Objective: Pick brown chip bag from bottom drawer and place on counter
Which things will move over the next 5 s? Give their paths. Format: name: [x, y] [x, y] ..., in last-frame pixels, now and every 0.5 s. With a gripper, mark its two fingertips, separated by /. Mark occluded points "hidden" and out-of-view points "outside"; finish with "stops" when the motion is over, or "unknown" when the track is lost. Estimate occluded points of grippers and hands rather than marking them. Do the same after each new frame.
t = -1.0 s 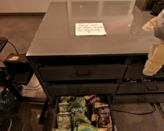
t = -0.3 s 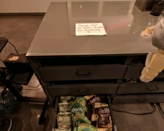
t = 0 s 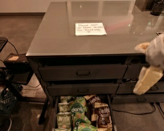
robot gripper: [135, 48]/[136, 93] [125, 69]/[124, 108] [118, 85]/[116, 120] [117, 86]/[115, 120] [114, 90]/[114, 122] [111, 95]/[112, 124] [108, 100]/[109, 126] [107, 101]/[108, 126] [105, 101]/[108, 126] [104, 101]/[107, 125] [102, 100]/[106, 123]

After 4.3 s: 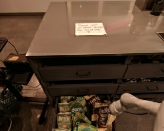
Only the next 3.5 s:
brown chip bag: [103, 115] [103, 115] [103, 115] [103, 115] [104, 118] [104, 119] [105, 119] [106, 119]
robot gripper: [104, 101]/[107, 125] [103, 101]/[107, 123] [102, 100]/[106, 121] [101, 101]/[105, 119] [99, 105]/[102, 115] [100, 107]/[102, 113] [102, 107]/[103, 111] [104, 107]/[105, 110]

